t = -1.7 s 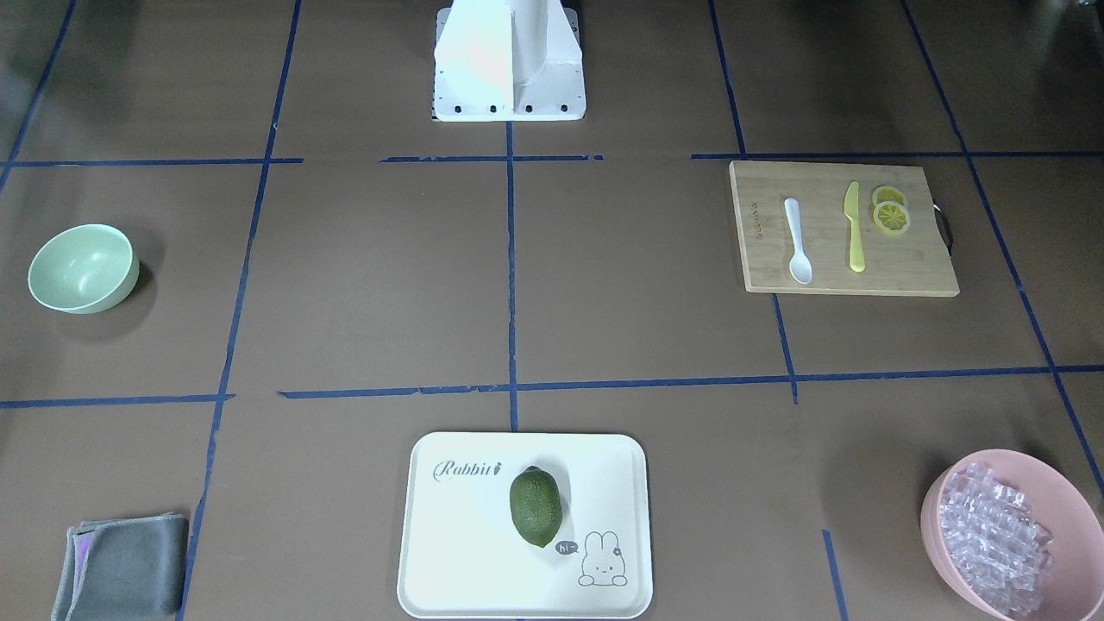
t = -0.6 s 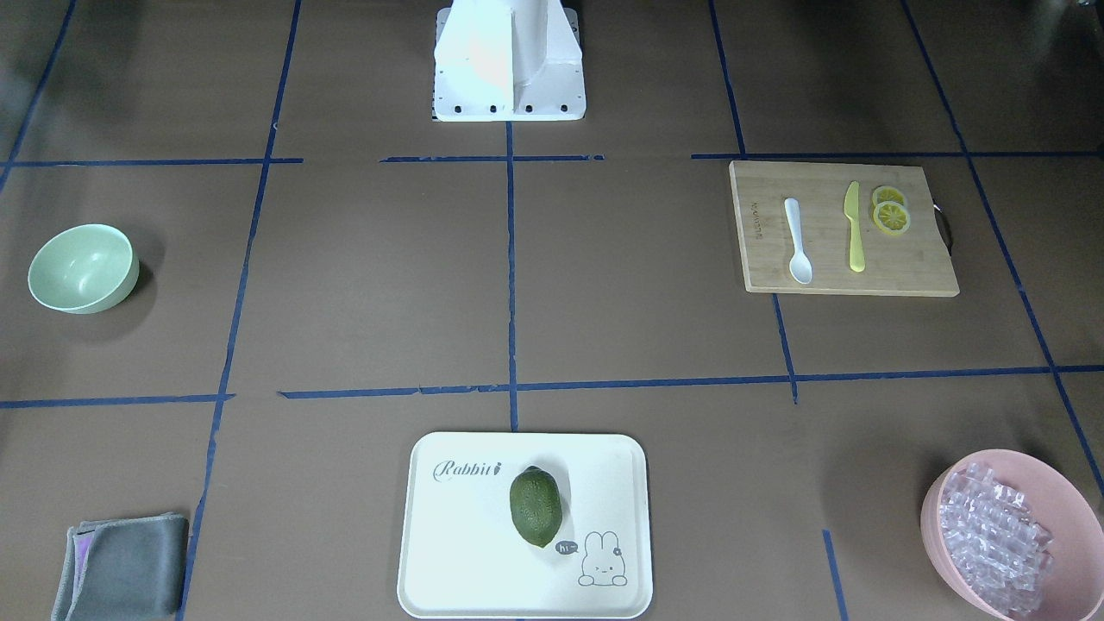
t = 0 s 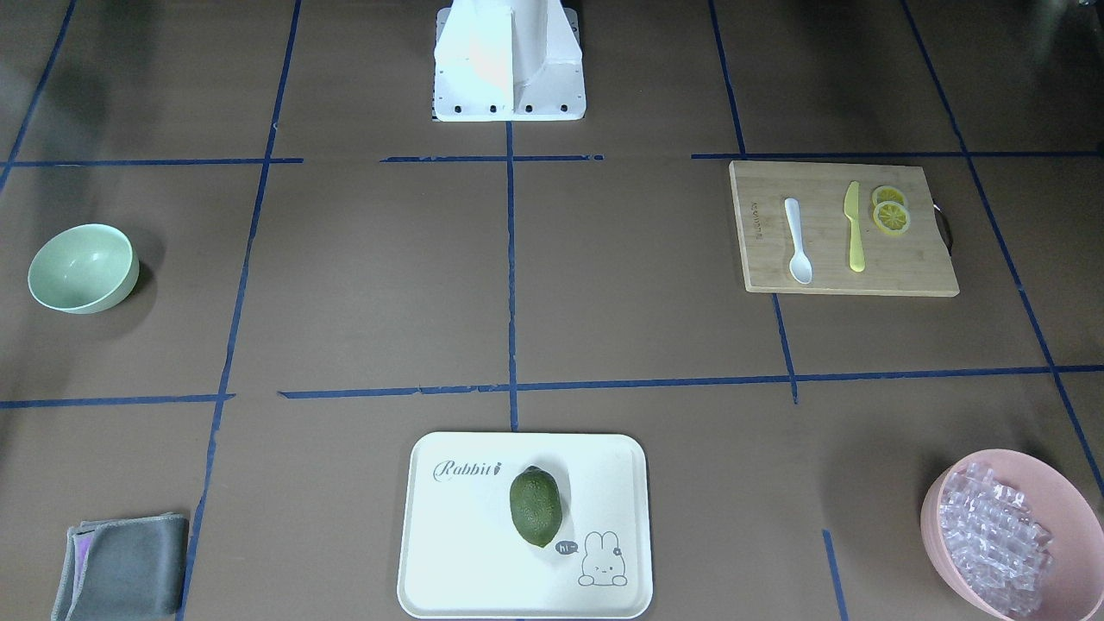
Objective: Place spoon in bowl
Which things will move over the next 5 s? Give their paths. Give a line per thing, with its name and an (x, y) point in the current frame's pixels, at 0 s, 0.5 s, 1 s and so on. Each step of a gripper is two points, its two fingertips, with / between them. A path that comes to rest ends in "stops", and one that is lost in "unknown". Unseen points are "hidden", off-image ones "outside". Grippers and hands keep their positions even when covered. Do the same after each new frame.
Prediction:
mint green bowl: (83, 269) (83, 269) (83, 269) (99, 268) (200, 258) (330, 254) (485, 256) (494, 262) (502, 269) stops
robot's left gripper: outside/(1101, 153) outside/(1101, 153) outside/(1102, 153) outside/(1102, 152) outside/(1102, 152) outside/(1101, 151) outside/(1101, 151) outside/(1101, 151) outside/(1088, 154) (1025, 201)/(968, 185) (895, 229)/(838, 222)
robot's right gripper: outside (42, 271)/outside (60, 271)/(3, 273) (56, 273)/(34, 274) (108, 266)/(105, 266) (320, 250)/(317, 250) (449, 249)/(447, 249) (473, 263)/(470, 262) (487, 257)/(460, 250) (425, 236)/(371, 224) (299, 236)/(242, 228)

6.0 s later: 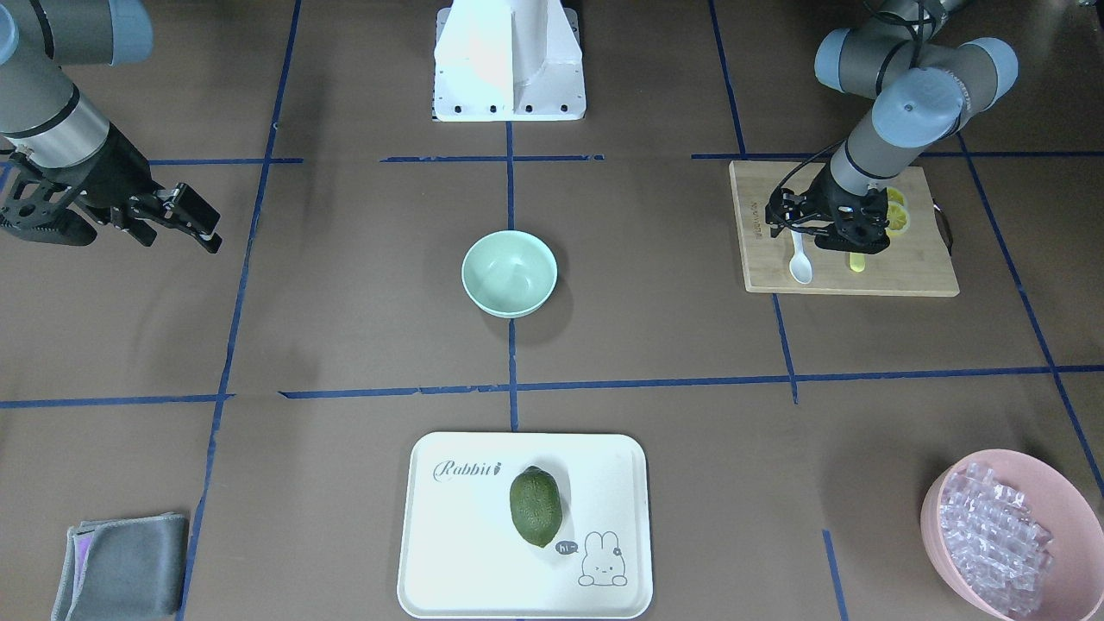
white plastic spoon: (797, 243) (797, 243) (797, 242) (797, 242) (714, 235) (620, 227) (551, 228) (533, 244) (515, 260) stops
robot's left gripper: (825, 239)/(773, 234) (821, 244)/(780, 240) (813, 245)/(781, 242) (800, 245)/(790, 244) (757, 240)/(748, 239) (640, 220)/(630, 220) (536, 227)/(525, 227) (516, 247)/(505, 247) (516, 255)/(505, 255) (529, 255)/(493, 253) (592, 253)/(538, 248)
robot's right gripper: (217, 247)/(156, 241) (215, 248)/(154, 241) (216, 248)/(155, 241) (216, 247)/(155, 241) (204, 249)/(143, 242) (176, 251)/(114, 244) (168, 253)/(105, 245) (165, 254)/(102, 245) (165, 254)/(103, 245) (166, 255)/(104, 246) (148, 258)/(84, 251)

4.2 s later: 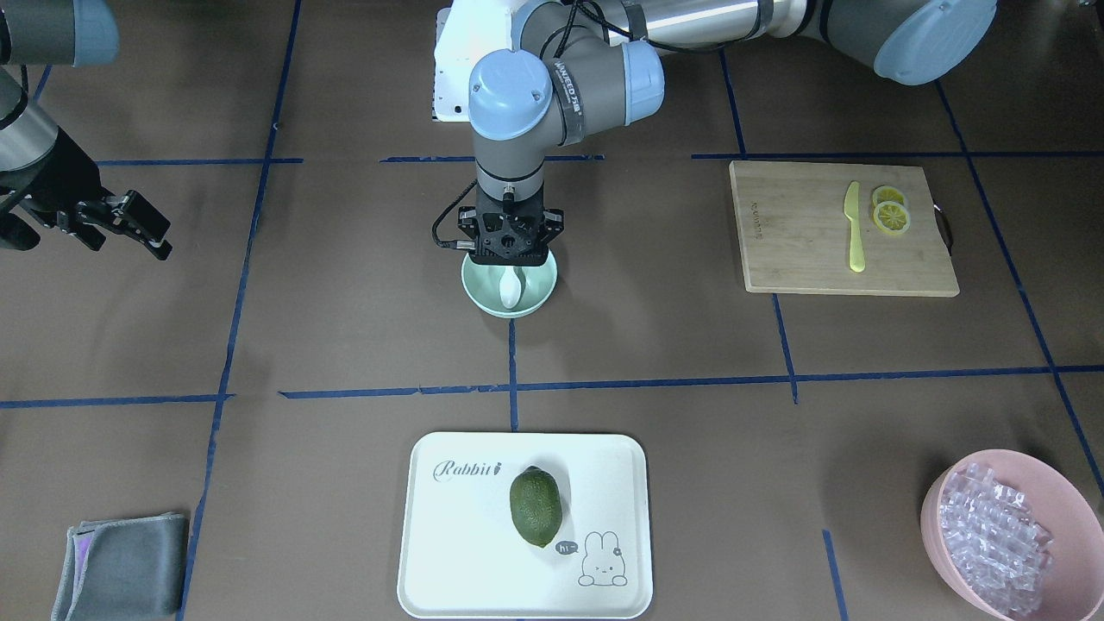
robot's left gripper: (520, 255)/(502, 255) (543, 254)/(491, 252) (675, 243)/(620, 234) (896, 229)/(838, 212) outside/(1045, 198) outside outside outside outside outside outside
robot's right gripper: (166, 254)/(103, 245) (165, 257)/(102, 248) (105, 260)/(36, 257) outside outside outside outside stops

